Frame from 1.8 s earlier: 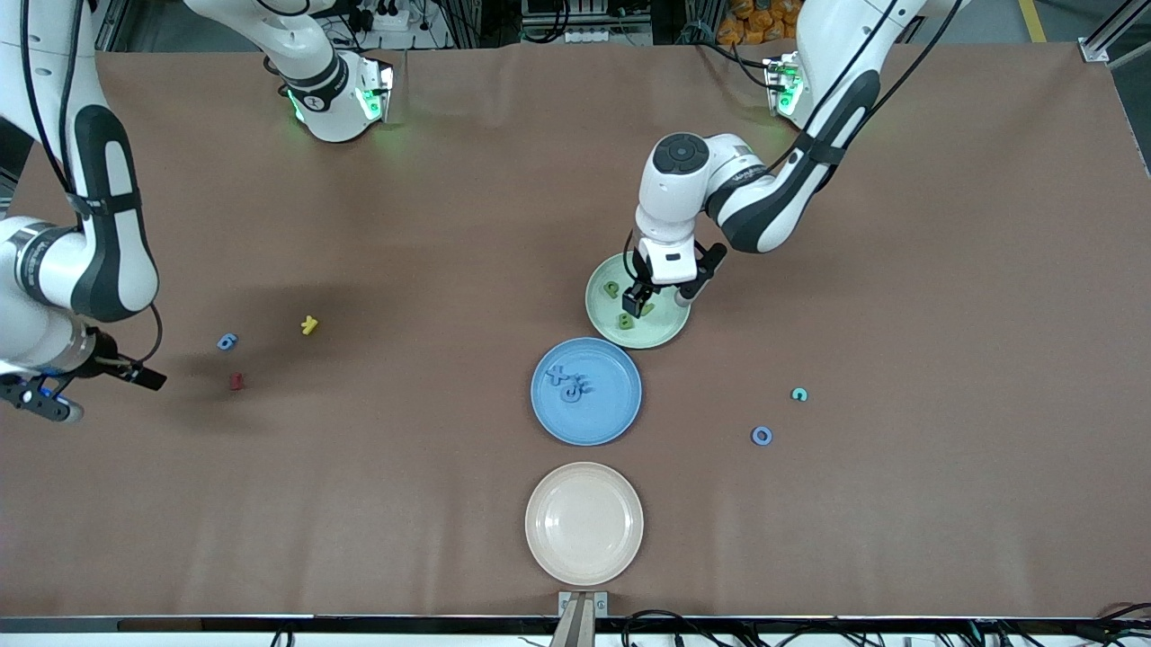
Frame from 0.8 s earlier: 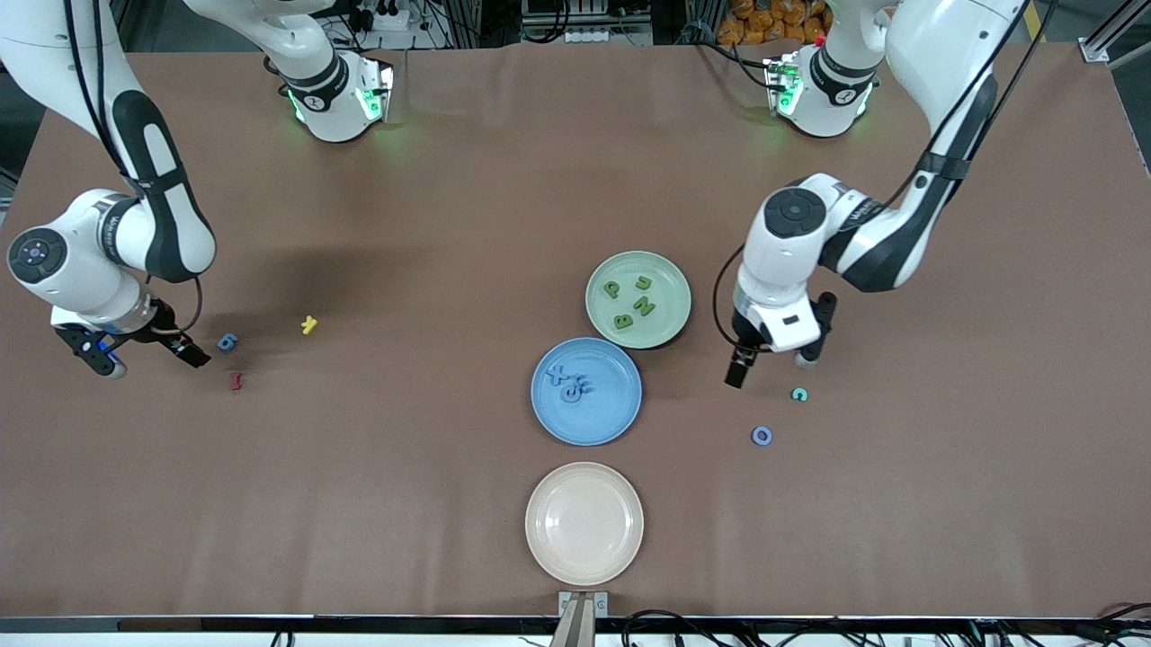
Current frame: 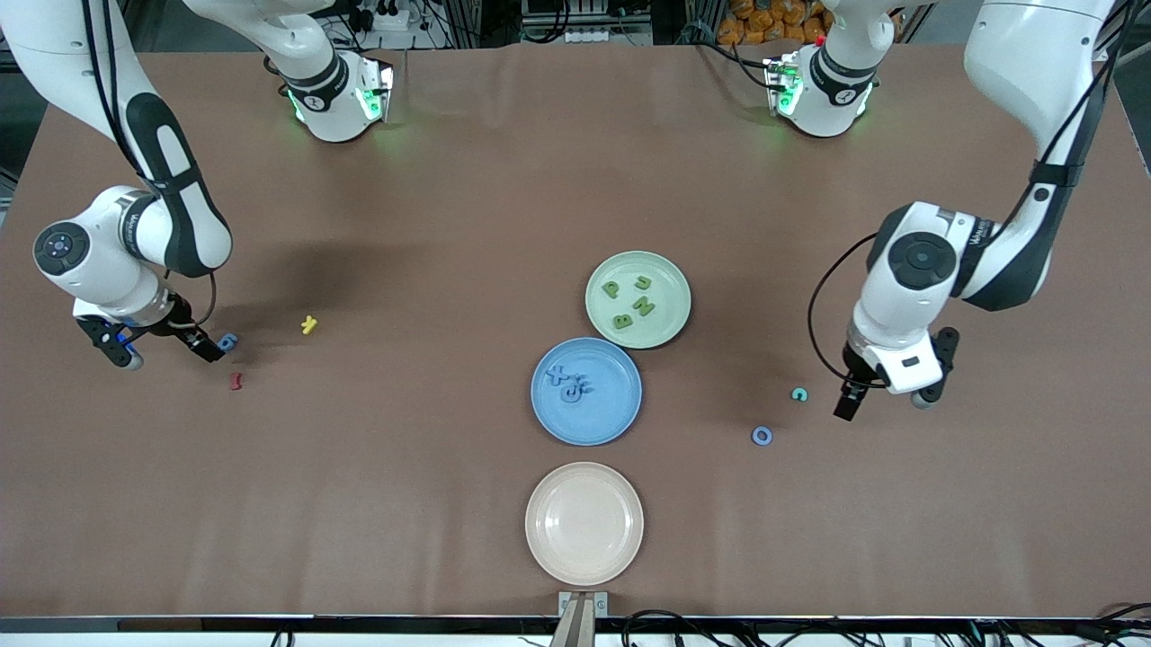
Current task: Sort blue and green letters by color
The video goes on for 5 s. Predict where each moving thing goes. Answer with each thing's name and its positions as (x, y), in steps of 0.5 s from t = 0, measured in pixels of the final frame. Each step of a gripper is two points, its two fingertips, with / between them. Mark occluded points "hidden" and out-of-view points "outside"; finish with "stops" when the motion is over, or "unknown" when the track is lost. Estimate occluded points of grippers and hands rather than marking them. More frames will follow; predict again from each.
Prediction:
robot's left gripper: (845, 414)/(862, 370) (859, 407)/(885, 369) (845, 396)/(878, 363) (857, 390)/(896, 362) (862, 380)/(904, 356) (869, 355)/(918, 339) (898, 307)/(954, 294) (914, 283)/(972, 268) (935, 286)/(994, 273) (943, 306)/(1002, 294) (987, 292)/(1057, 282)
robot's right gripper: (190, 325)/(219, 355) (201, 326)/(229, 355) (205, 327)/(232, 356) (212, 333)/(231, 354) (216, 337)/(229, 351) (220, 339)/(232, 353) (222, 345)/(230, 353) (218, 353)/(227, 361) (225, 359)/(235, 366) (302, 364)/(315, 367) (387, 359)/(402, 361)

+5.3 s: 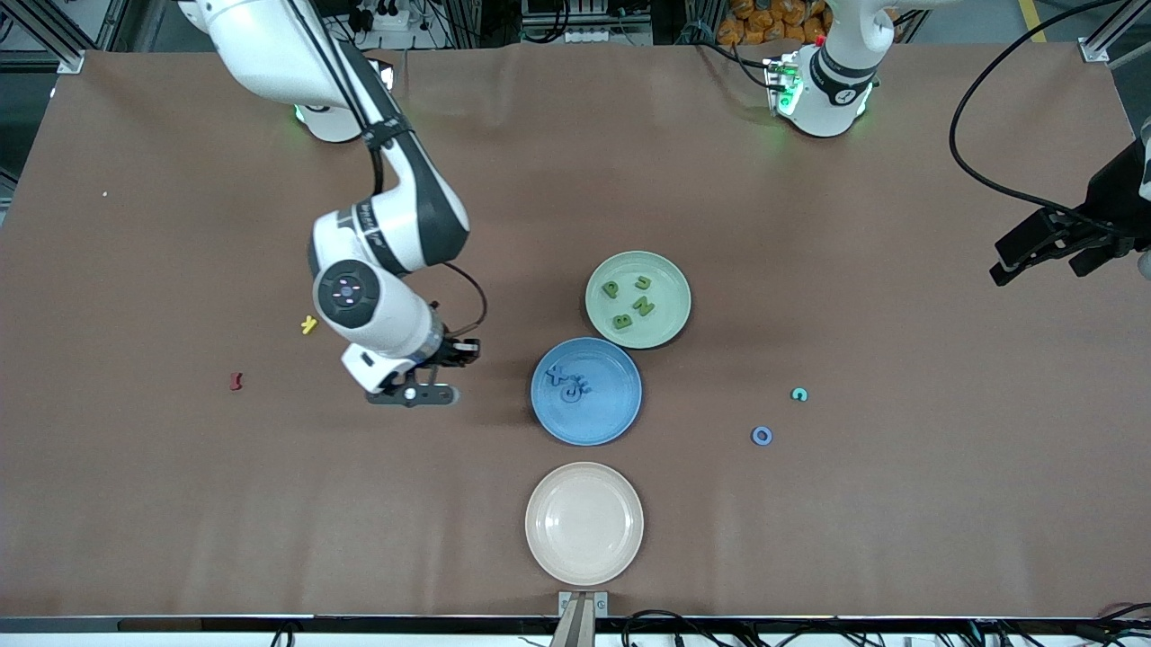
robot's left gripper: (998, 281)/(1070, 271) (995, 266)/(1068, 257) (987, 250)/(1059, 242) (970, 241)/(1044, 234) (989, 239)/(1066, 231) (992, 230)/(1073, 229) (985, 221)/(1065, 220) (986, 217)/(1066, 215) (987, 217)/(1067, 214) (980, 217)/(1057, 213) (967, 219)/(1044, 216)
robot's right gripper: (446, 361)/(460, 360) (494, 379)/(508, 377) (527, 392)/(541, 390) (545, 391)/(558, 389) (533, 385)/(578, 382) (501, 402)/(550, 396) (408, 426)/(456, 414) (310, 441)/(361, 433) (175, 424)/(234, 424) (127, 356)/(190, 353) (68, 304)/(143, 301)

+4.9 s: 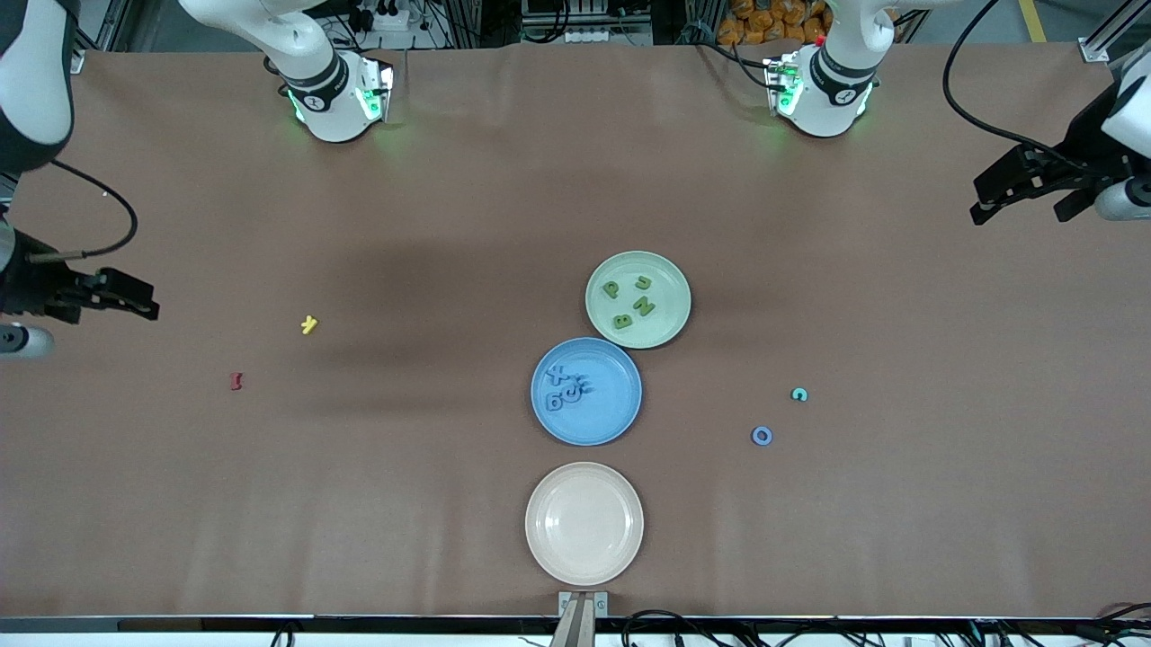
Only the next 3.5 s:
robot's right gripper: (82, 316)/(154, 313) outside/(72, 281) outside/(19, 234) outside/(67, 221) (65, 233)/(137, 227) (72, 252)/(143, 246) stops

